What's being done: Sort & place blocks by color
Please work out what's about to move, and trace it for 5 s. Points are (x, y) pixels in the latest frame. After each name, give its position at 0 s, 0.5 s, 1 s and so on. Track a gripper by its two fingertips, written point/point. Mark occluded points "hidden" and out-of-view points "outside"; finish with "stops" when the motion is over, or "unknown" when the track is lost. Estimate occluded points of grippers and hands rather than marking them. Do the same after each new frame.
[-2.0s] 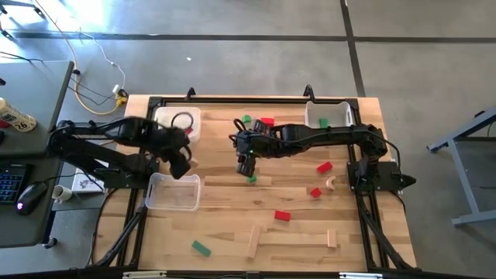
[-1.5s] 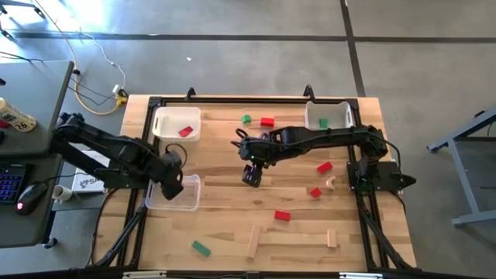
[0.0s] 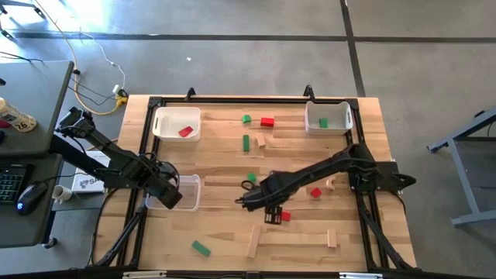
red rectangular block: (282, 215) (282, 215) hidden hidden hidden (258, 193) (243, 163) (243, 155) (243, 148) (240, 144) (236, 142)
robot's left gripper: (163, 192)/(170, 198) (172, 198)/(179, 204) (173, 197)/(180, 203) (174, 196)/(181, 202) (180, 197)/(187, 201) (196, 174)/(202, 175) (204, 151)/(210, 152) (220, 143)/(225, 144) (233, 144)/(238, 145) (238, 141)/(242, 141) (241, 141)/(242, 141)
robot's right gripper: (273, 207)/(274, 194) (280, 217)/(281, 206) (286, 223)/(287, 212) (286, 219)/(287, 211) (282, 212)/(282, 207) (261, 197)/(262, 193) (245, 168)/(247, 164) (241, 154)/(243, 150) (244, 151)/(246, 146) (243, 150)/(245, 145) (243, 146)/(245, 142)

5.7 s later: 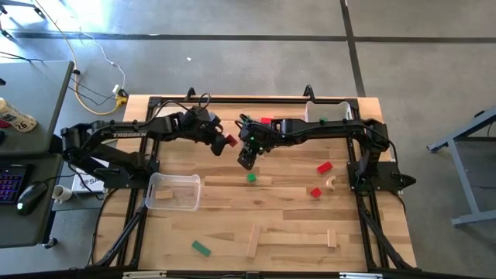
red rectangular block: (230, 140) (201, 125) hidden hidden (193, 123) stops
robot's left gripper: (228, 140)/(229, 141) (198, 125)/(200, 126) (183, 120)/(185, 121) (178, 123)/(180, 125) (178, 125)/(183, 129) (181, 117)/(187, 121) (179, 110)/(185, 114) (179, 110)/(185, 115) (180, 109)/(186, 114) (182, 110)/(187, 114) (188, 95)/(194, 100)
robot's right gripper: (240, 156)/(245, 147) (241, 166)/(244, 155) (243, 175)/(243, 164) (247, 182)/(245, 171) (249, 182)/(247, 171) (250, 184)/(248, 174) (251, 184)/(250, 175) (253, 184)/(254, 179) (266, 180)/(268, 175) (287, 170)/(289, 165) (309, 148)/(312, 143)

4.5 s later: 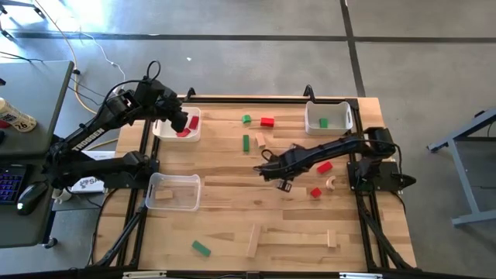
robot's left gripper: (182, 110)/(187, 114) (188, 95)/(194, 100) (191, 79)/(197, 84) (191, 78)/(196, 84) (189, 76)/(195, 82) (186, 73)/(193, 78) stops
robot's right gripper: (287, 170)/(289, 165) (309, 148)/(312, 143) (326, 119)/(330, 115) (327, 108)/(332, 106) (323, 119)/(327, 117) (318, 117)/(327, 114) (315, 114)/(325, 113) (307, 137)/(317, 137) (315, 160)/(325, 161) (324, 176)/(335, 176) (324, 181)/(335, 181)

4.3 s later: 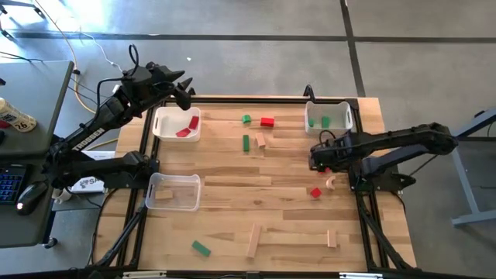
wooden arch block: (330, 183) (330, 183) (330, 183) hidden hidden hidden hidden (259, 153) (256, 150) (259, 147) (261, 146)
robot's left gripper: (185, 72)/(192, 78) (185, 72)/(192, 78) (185, 72)/(192, 78) (185, 72)/(192, 78) (188, 75)/(194, 80) (195, 82)/(200, 88) (198, 107)/(202, 113) (205, 124)/(208, 128) (216, 134)/(221, 136) (231, 142)/(236, 144) (242, 146)/(248, 147)
robot's right gripper: (321, 169)/(332, 170) (324, 182)/(335, 182) (325, 183)/(336, 183) (326, 186)/(333, 186) (321, 183)/(323, 183) (303, 170)/(305, 170) (274, 169)/(276, 168) (258, 161)/(259, 160) (253, 157)/(254, 154) (258, 152)/(258, 149) (262, 152)/(262, 150)

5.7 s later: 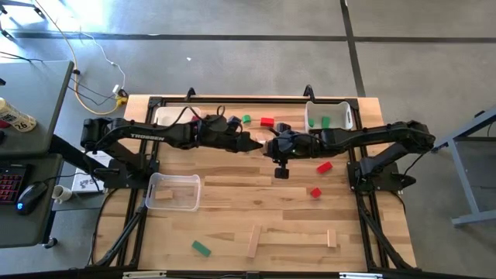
robot's left gripper: (257, 147)/(263, 146) (257, 142)/(262, 142) (256, 139)/(262, 140) (256, 138)/(262, 139) (254, 141)/(260, 142) (255, 141)/(259, 142) (256, 141)/(259, 142) (256, 142)/(259, 143) (245, 148)/(248, 150) (212, 168)/(215, 172) (181, 176)/(185, 180)
robot's right gripper: (264, 154)/(264, 151) (264, 151)/(264, 149) (263, 151)/(263, 148) (258, 152)/(259, 149) (255, 151)/(255, 148) (255, 150)/(256, 147) (255, 149)/(256, 146) (255, 152)/(257, 144) (261, 156)/(264, 144) stops

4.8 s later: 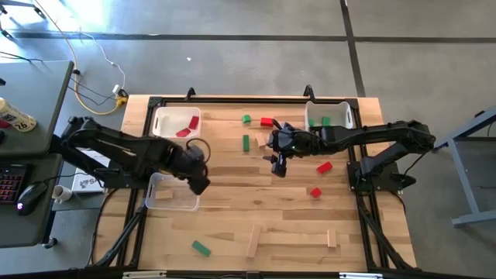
robot's left gripper: (196, 175)/(200, 179) (174, 179)/(178, 183) (177, 185)/(180, 189) (174, 184)/(178, 192) (173, 184)/(178, 195) (174, 182)/(179, 192) (183, 165)/(188, 175) (184, 144)/(191, 154) (183, 135)/(191, 144) (180, 127)/(190, 134) (195, 126)/(203, 132)
robot's right gripper: (263, 157)/(266, 146) (263, 158)/(266, 147) (262, 160)/(268, 152) (269, 172)/(276, 165) (290, 177)/(299, 172) (301, 188)/(311, 183) (308, 193)/(318, 187) (312, 194)/(321, 189) (313, 194)/(319, 191) (301, 193)/(305, 190) (276, 172)/(279, 170)

